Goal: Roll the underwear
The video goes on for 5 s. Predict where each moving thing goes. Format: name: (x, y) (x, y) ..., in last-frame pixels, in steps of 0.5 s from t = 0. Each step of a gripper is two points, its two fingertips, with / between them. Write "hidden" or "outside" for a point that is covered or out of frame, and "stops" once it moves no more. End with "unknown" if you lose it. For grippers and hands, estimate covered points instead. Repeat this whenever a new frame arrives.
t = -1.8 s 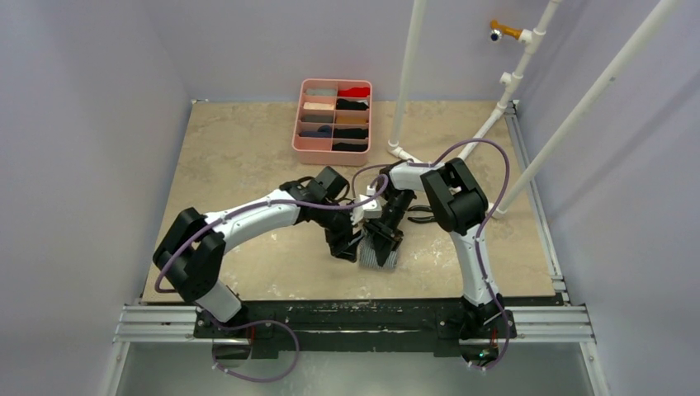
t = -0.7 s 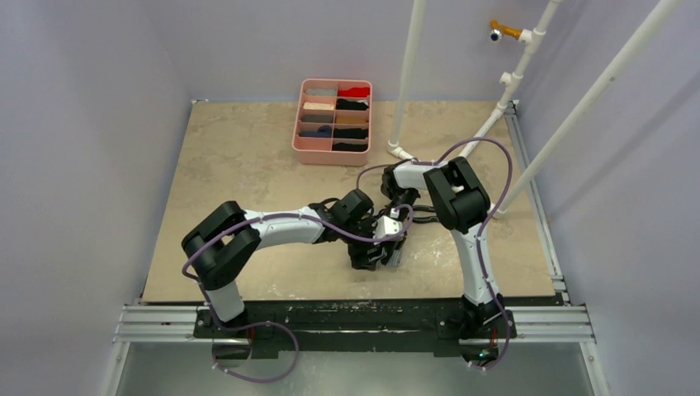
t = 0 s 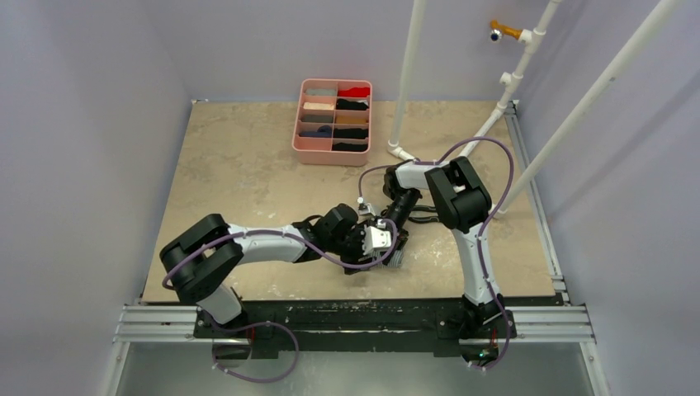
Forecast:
robot's left gripper: (368, 247)/(370, 267) (373, 246)/(375, 267) (379, 252)/(379, 263) (379, 257)/(380, 261) (381, 257)/(381, 262) (383, 256)/(383, 261) (384, 255)/(384, 260) (382, 251)/(382, 254) (377, 247)/(378, 249) (374, 244)/(376, 245) (374, 243)/(376, 243)
robot's right gripper: (386, 265)/(388, 265) (386, 265)/(388, 265) (386, 265)/(388, 265) (387, 266)/(390, 265) (389, 263)/(394, 263) (393, 253)/(397, 253) (403, 233)/(407, 231) (408, 220)/(412, 215) (410, 208)/(415, 203) (418, 213)/(424, 205) (396, 237)/(400, 223)

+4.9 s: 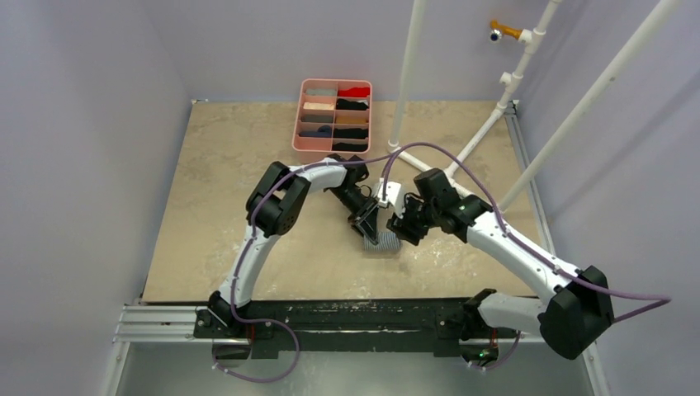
robot's left gripper: (374, 244)/(376, 243) (374, 243)/(376, 243) (374, 244)/(376, 243) (373, 244)/(375, 243) (369, 243)/(374, 240) (359, 237)/(367, 234) (349, 227)/(358, 226) (330, 224)/(340, 225) (319, 221)/(328, 225) (337, 225)/(343, 237) (358, 233)/(362, 250)
robot's right gripper: (397, 235)/(402, 221) (389, 247)/(392, 229) (384, 251)/(385, 233) (383, 248)/(383, 238) (381, 250)/(381, 241) (380, 251)/(380, 242) (380, 251)/(380, 243) (380, 248)/(381, 241) (377, 247)/(378, 242) (376, 252)/(377, 249) (376, 253)/(377, 249)

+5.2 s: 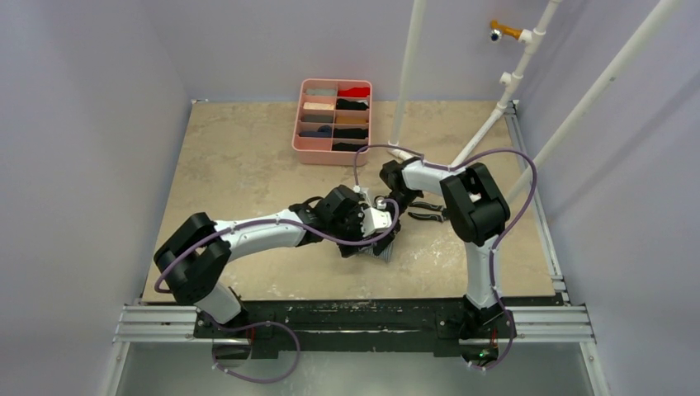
grey striped underwear: (375, 247) (377, 247) (379, 239) (380, 232) (381, 235) (383, 236) (390, 229) (404, 219) (404, 204) (375, 206) (336, 212)
pink divided organizer box: (332, 121) (332, 121) (332, 121) (332, 121) (333, 121) (333, 122) (329, 132) (326, 165) (341, 190) stops
robot's left gripper: (360, 231)/(364, 249) (334, 206)/(341, 223) (302, 168)/(314, 181) (311, 135)/(323, 146) (319, 144)/(326, 156) (322, 151)/(326, 159) (333, 166)/(333, 166) (329, 210)/(329, 210) (335, 241)/(335, 245) (313, 208)/(317, 223) (258, 185)/(269, 193)
robot's right gripper: (376, 254)/(377, 251) (382, 255)/(383, 252) (384, 246)/(385, 242) (383, 239)/(383, 234) (384, 242)/(385, 237) (385, 243)/(386, 238) (392, 239)/(393, 234) (407, 229)/(409, 223) (407, 211)/(410, 205) (381, 209)/(383, 201) (344, 205)/(345, 197)

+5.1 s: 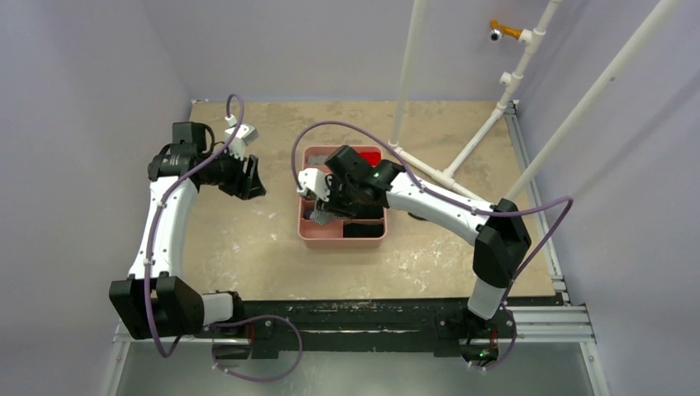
grey striped underwear: (326, 213) hidden hidden hidden hidden hidden hidden hidden hidden (319, 234) (319, 234)
robot's left gripper: (253, 185)/(265, 191) (256, 185)/(267, 189) (258, 184)/(268, 188) (259, 185)/(269, 189) (259, 185)/(269, 188) (260, 186)/(270, 189) (260, 186)/(270, 189) (261, 186)/(270, 189) (260, 186)/(270, 189) (254, 183)/(264, 186) (244, 182)/(254, 182)
robot's right gripper: (337, 212)/(338, 204) (327, 225)/(327, 216) (327, 234)/(327, 225) (321, 237)/(321, 228) (325, 243)/(325, 235) (324, 246)/(324, 238) (322, 246)/(321, 232) (321, 246)/(320, 229) (320, 245)/(320, 228) (315, 238)/(316, 226) (309, 233)/(309, 222)

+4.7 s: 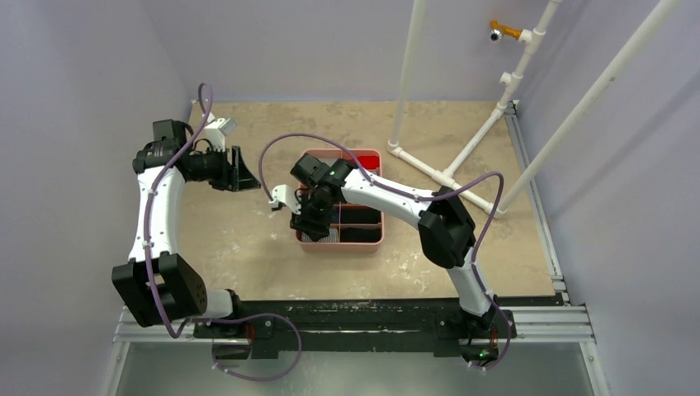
robot's left gripper: (250, 183)/(260, 184) (243, 182)/(252, 181) (240, 182)/(249, 181) (238, 182)/(247, 181) (235, 179)/(245, 179) (226, 166)/(240, 169) (221, 160)/(243, 167) (211, 171)/(244, 178) (218, 184)/(250, 191) (228, 200)/(258, 208) (225, 197)/(257, 206)
robot's right gripper: (314, 238)/(314, 225) (308, 232)/(309, 222) (307, 240)/(307, 231) (306, 242)/(307, 229) (306, 221)/(309, 203) (356, 174)/(374, 149) (410, 165)/(438, 151) (434, 182)/(466, 172) (439, 183)/(473, 172) (449, 182)/(484, 172) (454, 181)/(490, 171)

